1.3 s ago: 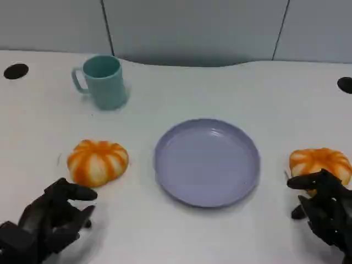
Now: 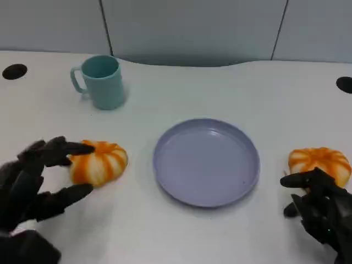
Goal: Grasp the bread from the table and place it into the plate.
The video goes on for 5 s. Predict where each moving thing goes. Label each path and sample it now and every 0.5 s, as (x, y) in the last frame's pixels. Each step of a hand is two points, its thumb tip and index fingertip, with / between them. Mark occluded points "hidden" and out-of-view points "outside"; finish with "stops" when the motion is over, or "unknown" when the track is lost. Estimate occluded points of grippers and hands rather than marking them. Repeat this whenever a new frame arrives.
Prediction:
orange striped bread bun: (97, 163) (97, 163) (97, 163) (97, 163) (98, 163) (100, 161) (116, 158) (152, 156) (188, 154) (210, 153) (212, 152)
left robot hand: (91, 188)/(93, 149) (82, 170)/(94, 120) (80, 175)/(98, 125) (86, 185)/(103, 142) (89, 183)/(107, 146) (90, 179)/(107, 147) (105, 176)/(119, 146) (139, 174)/(155, 145) (172, 171)/(192, 143) (191, 169)/(214, 144) (190, 167)/(223, 132)
right robot hand: (285, 213)/(282, 182) (283, 213)/(279, 183) (283, 213)/(278, 183) (284, 213)/(279, 184) (284, 214)/(281, 185) (285, 213)/(282, 184) (285, 212)/(283, 183) (283, 215)/(281, 185) (281, 217)/(279, 187) (278, 218)/(276, 188) (277, 217)/(274, 188)

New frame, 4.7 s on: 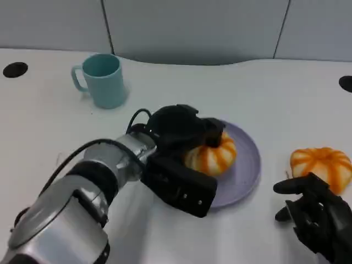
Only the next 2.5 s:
left robot hand: (190, 168)/(215, 145) (190, 167)/(229, 124) (185, 143)/(223, 83) (123, 180)/(138, 134) (82, 229)/(94, 198) (78, 241)/(89, 214)
right robot hand: (277, 217)/(274, 188) (277, 217)/(274, 188) (277, 217)/(275, 189) (277, 217)/(276, 187) (281, 217)/(279, 187) (285, 216)/(283, 187)

